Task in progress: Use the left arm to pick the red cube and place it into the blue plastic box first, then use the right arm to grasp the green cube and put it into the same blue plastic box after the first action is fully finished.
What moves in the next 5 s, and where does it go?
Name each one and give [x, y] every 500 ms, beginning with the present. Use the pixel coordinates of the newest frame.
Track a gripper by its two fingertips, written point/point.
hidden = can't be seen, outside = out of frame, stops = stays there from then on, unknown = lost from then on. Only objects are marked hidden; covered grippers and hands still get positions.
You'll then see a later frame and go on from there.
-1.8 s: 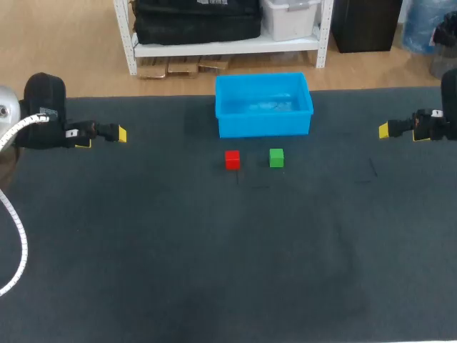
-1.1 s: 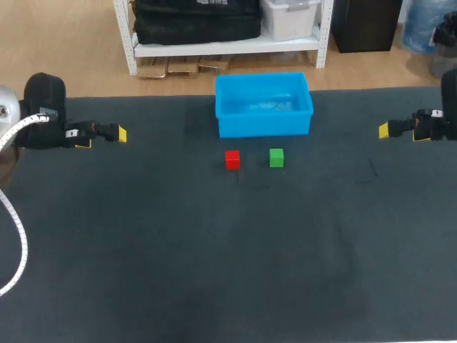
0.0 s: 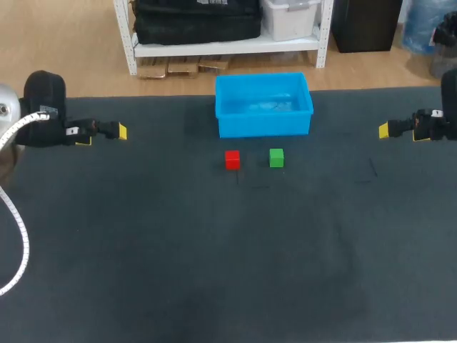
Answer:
robot's left gripper: [90, 141]/[123, 137] [95, 138]/[129, 135] [103, 129]/[139, 126] [132, 128]/[171, 124] [151, 130]/[191, 126] [159, 123]/[200, 122] [169, 118]/[211, 119] [181, 116]/[222, 116] [190, 119]/[231, 117] [196, 129]/[237, 128] [203, 134]/[243, 134]

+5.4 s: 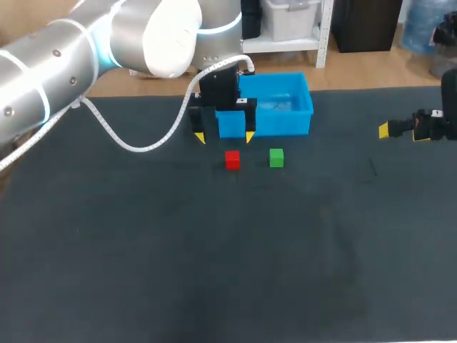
robot's left gripper: [204, 141]/[243, 140] [203, 146]/[242, 147] [206, 150]/[244, 152] [206, 150]/[244, 153] [204, 153]/[242, 156] [208, 156]/[246, 159] [208, 157]/[245, 159] [207, 152]/[244, 156] [208, 157]/[245, 162] [215, 162]/[251, 164] [214, 167]/[251, 167]

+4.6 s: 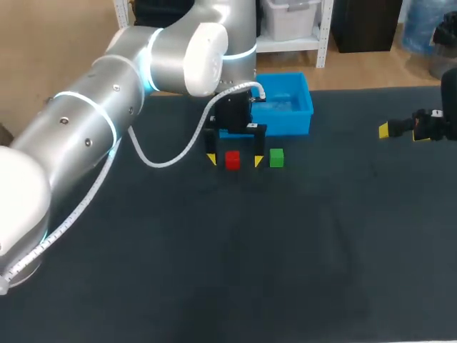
red cube: [232, 160] [232, 160] [232, 160] [232, 160] [232, 160] [229, 158] [227, 156] [226, 145] [224, 132] [222, 118] [222, 102]
robot's left gripper: [216, 162]/[252, 165] [213, 168]/[250, 168] [210, 169]/[246, 168] [211, 167]/[248, 167] [223, 167]/[237, 167] [222, 168]/[235, 168] [219, 163]/[232, 163] [219, 152]/[232, 153] [217, 138]/[230, 140] [215, 124]/[228, 126] [214, 108]/[227, 110]

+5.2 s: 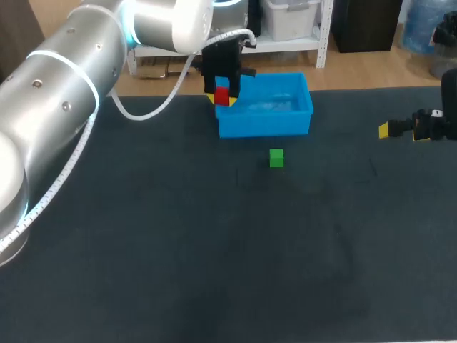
red cube: [222, 96] [225, 89] [224, 77] [230, 73] [234, 71] [234, 71] [236, 81] [241, 96] [244, 105] stops
robot's left gripper: [215, 101]/[228, 104] [219, 94]/[232, 97] [217, 81]/[229, 83] [226, 78]/[238, 80] [229, 77]/[242, 78] [229, 76]/[241, 77] [228, 77]/[240, 79] [219, 78]/[250, 83] [214, 83]/[248, 89] [200, 94]/[235, 99] [192, 104]/[228, 109]

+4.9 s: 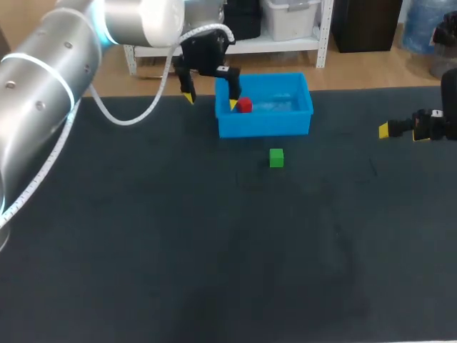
robot's left gripper: [194, 101]/[230, 107] [189, 108]/[225, 111] [181, 122]/[217, 125] [172, 134]/[208, 136] [166, 144]/[200, 142] [165, 151]/[200, 148] [161, 158]/[195, 152] [156, 157]/[189, 151] [159, 154]/[192, 150] stops

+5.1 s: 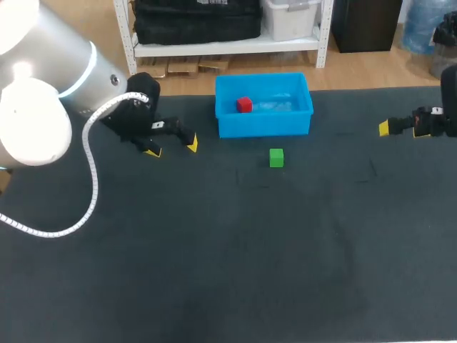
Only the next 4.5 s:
robot's right gripper: [382, 133]/[415, 134] [362, 129]/[396, 129] [342, 131]/[378, 129] [325, 137]/[363, 132] [308, 141]/[348, 135] [289, 142]/[330, 135] [279, 141]/[320, 137] [269, 145]/[310, 140] [258, 149]/[297, 147] [254, 147]/[293, 145]

